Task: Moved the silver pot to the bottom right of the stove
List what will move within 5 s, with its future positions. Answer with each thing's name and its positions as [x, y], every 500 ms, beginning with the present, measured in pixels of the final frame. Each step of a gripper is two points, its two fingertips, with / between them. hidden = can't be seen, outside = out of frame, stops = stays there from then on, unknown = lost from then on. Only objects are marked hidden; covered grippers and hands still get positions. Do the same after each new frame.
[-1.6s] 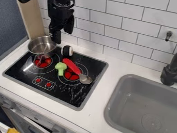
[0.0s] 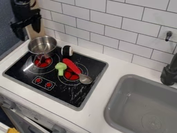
silver pot: [42, 48] [42, 48] [42, 48] [43, 48] [44, 47] [55, 57] [66, 67] [77, 77] [88, 93] [93, 98] [93, 97]
black robot gripper: [23, 41]/[38, 33] [22, 52]/[37, 46] [26, 59]/[39, 54] [28, 59]/[36, 54] [30, 55]/[33, 53] [40, 67]/[43, 64] [49, 80]/[53, 75] [58, 92]/[63, 87] [70, 107]/[75, 102] [76, 111]/[81, 106] [75, 110]/[82, 104]

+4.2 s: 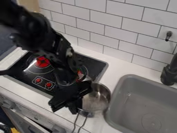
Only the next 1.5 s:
silver pot: [92, 101] [94, 97] [92, 97] [92, 97]
black robot gripper: [74, 114]/[80, 109] [77, 109]/[82, 104] [73, 111]/[82, 105] [68, 108]/[87, 98]

